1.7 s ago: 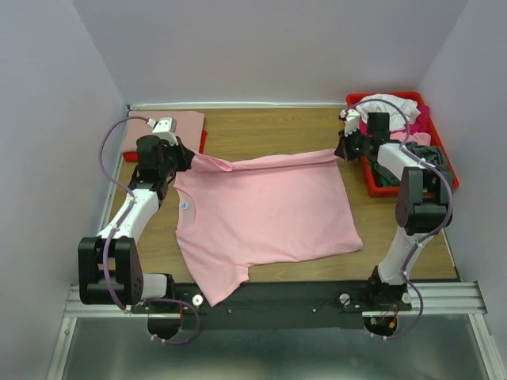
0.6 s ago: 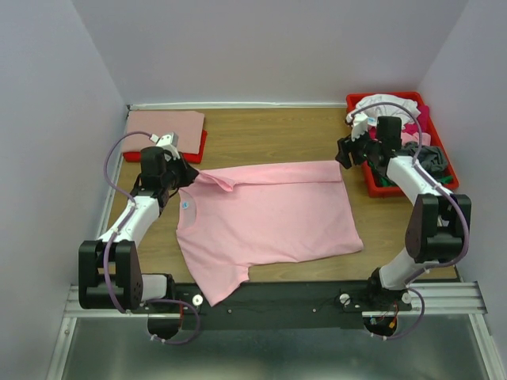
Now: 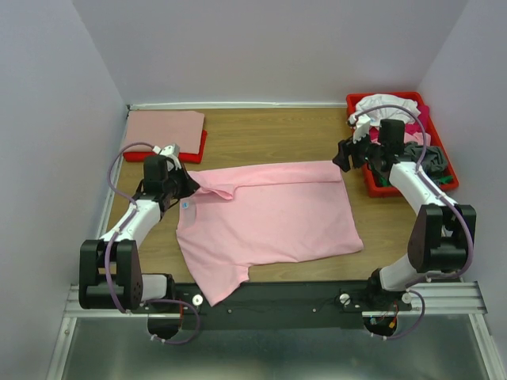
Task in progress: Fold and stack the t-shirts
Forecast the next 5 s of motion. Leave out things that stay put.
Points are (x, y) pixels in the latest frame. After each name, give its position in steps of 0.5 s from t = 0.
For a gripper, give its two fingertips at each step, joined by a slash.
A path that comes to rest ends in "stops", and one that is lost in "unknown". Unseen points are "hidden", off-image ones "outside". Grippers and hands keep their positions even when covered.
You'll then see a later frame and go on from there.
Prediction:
pink t-shirt: (260, 220) (260, 220) (260, 220) (260, 220) (260, 220) (260, 219) (261, 215) (263, 209) stops
robot's left gripper: (198, 185)/(198, 185) (180, 186)/(199, 179) (171, 170)/(183, 164) (173, 176)/(185, 170) (180, 178)/(180, 178) (180, 178)/(180, 178) (180, 179)/(180, 179) (172, 173)/(178, 170) (151, 130)/(173, 126) (233, 230)/(243, 230) (231, 285)/(243, 284)
robot's right gripper: (333, 160)/(347, 151) (331, 162)/(346, 152) (325, 167)/(337, 161) (325, 168)/(338, 164) (329, 163)/(341, 160) (330, 165)/(338, 164) (333, 154)/(333, 154) (330, 145)/(332, 144) (323, 133)/(338, 122) (312, 220)/(315, 196) (322, 213)/(333, 195)

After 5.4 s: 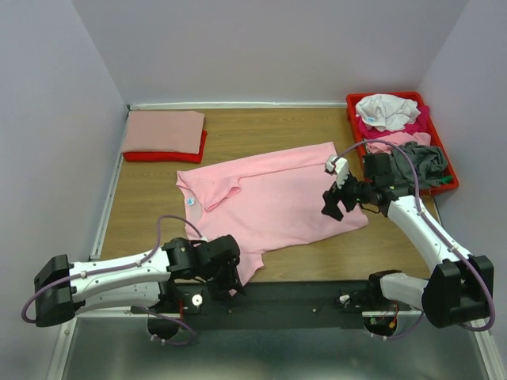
robot's left gripper: (233, 299)/(244, 294) (229, 301)/(239, 295) (231, 299)/(240, 292) (231, 293)/(240, 286) (229, 286)/(240, 279) (226, 288)/(236, 282) (222, 291)/(232, 286) (223, 295)/(233, 290) (229, 297)/(235, 295) stops

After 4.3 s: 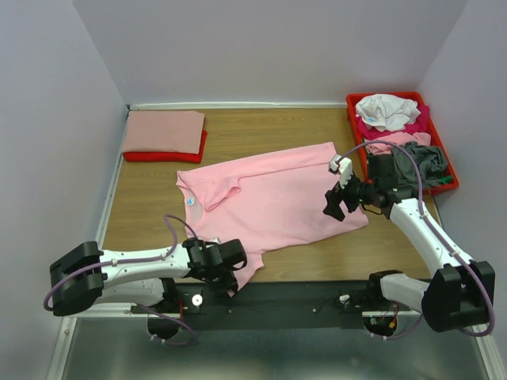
pink t-shirt: (263, 208) (263, 207) (264, 207) (264, 206) (264, 205) (264, 205) (264, 205) (264, 206) (266, 206) (270, 205) (273, 204)
robot's left gripper: (228, 296)/(235, 293) (228, 295)/(234, 292) (231, 290)/(231, 290) (243, 275)/(243, 275) (241, 269)/(241, 269) (241, 268)/(241, 268) (242, 268)/(242, 268) (241, 270)/(241, 270) (242, 268)/(242, 268) (239, 248)/(239, 248) (226, 228)/(226, 228)
robot's right gripper: (324, 211)/(337, 193) (324, 211)/(336, 193) (324, 211)/(336, 193) (340, 220)/(352, 201) (362, 235)/(367, 219) (360, 235)/(362, 225) (358, 227)/(361, 215) (358, 227)/(360, 220) (363, 220)/(363, 220) (365, 229)/(365, 229) (364, 235)/(364, 235)

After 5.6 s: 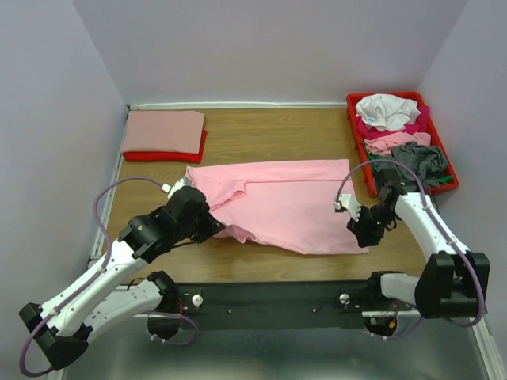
robot's right gripper: (360, 246)/(362, 238) (355, 226)/(361, 219) (353, 222)/(360, 217) (353, 206)/(353, 206) (352, 200)/(363, 194) (361, 232)/(366, 222) (364, 249)/(363, 239) (364, 245)/(362, 235) (363, 240)/(362, 237) (362, 237)/(362, 237) (361, 223)/(361, 223)

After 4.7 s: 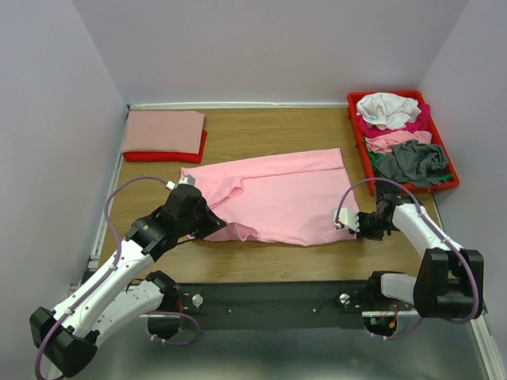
pink t-shirt: (273, 199) (271, 198) (269, 191) (269, 191) (269, 191) (268, 191) stops
robot's left gripper: (224, 223)/(224, 223) (224, 224)/(224, 224) (213, 214)/(213, 214) (212, 211)/(212, 211) (203, 198)/(203, 198) (200, 198)/(200, 198) (203, 195)/(203, 195) (204, 192)/(204, 192) (206, 177)/(206, 177) (209, 171)/(209, 171) (218, 167)/(218, 167)
robot's right gripper: (362, 236)/(362, 236) (361, 222)/(361, 222) (363, 215)/(363, 215) (358, 202)/(358, 202) (352, 191)/(352, 191) (347, 186)/(347, 186) stops

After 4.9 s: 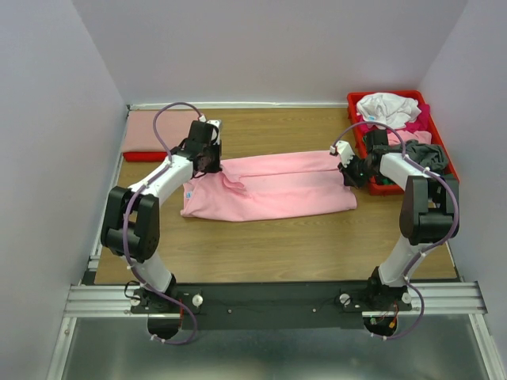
robot's left gripper: (218, 167)/(218, 167) (217, 171)/(217, 171) (216, 173)/(216, 173) (215, 173)/(215, 173) (210, 174)/(210, 174) (209, 173)/(209, 173) (209, 172)/(209, 172) (209, 168)/(209, 168) (210, 170)/(210, 170) (210, 166)/(210, 166) (198, 148)/(213, 148)
robot's right gripper: (344, 184)/(344, 184) (344, 184)/(344, 184) (345, 184)/(345, 184) (345, 184)/(345, 184) (346, 184)/(346, 184) (346, 184)/(346, 184) (346, 184)/(346, 184) (346, 184)/(346, 184) (346, 185)/(346, 184) (343, 182)/(350, 173) (336, 178)/(343, 167)

